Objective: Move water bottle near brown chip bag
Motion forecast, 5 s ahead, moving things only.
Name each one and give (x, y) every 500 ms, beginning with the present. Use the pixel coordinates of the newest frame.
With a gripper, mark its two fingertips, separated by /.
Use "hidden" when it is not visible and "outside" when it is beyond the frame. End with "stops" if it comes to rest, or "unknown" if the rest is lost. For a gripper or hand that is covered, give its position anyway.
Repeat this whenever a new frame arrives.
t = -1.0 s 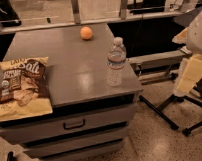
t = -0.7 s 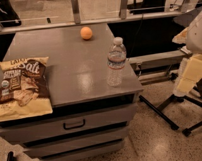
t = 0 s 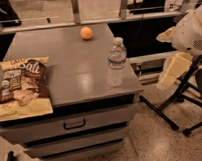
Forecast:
clear plastic water bottle: (116, 63) (116, 63) (116, 63) (112, 62) (106, 56) (99, 48) (86, 46) (70, 47) (54, 48) (56, 56) (57, 60)
robot gripper: (161, 87)/(157, 38) (142, 80)/(139, 35) (128, 74)/(127, 34) (110, 66)/(112, 43) (100, 57)/(104, 40) (93, 49)/(97, 32) (80, 46)/(84, 29) (63, 47)/(68, 30) (46, 48)/(51, 31) (49, 57)/(54, 39) (50, 61)/(55, 43)

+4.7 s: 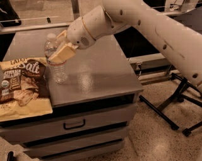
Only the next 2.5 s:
robot gripper: (50, 60)/(55, 42) (51, 62)/(55, 43) (52, 63)/(56, 44) (56, 68)/(57, 40) (60, 73)/(59, 36) (63, 76)/(60, 34)

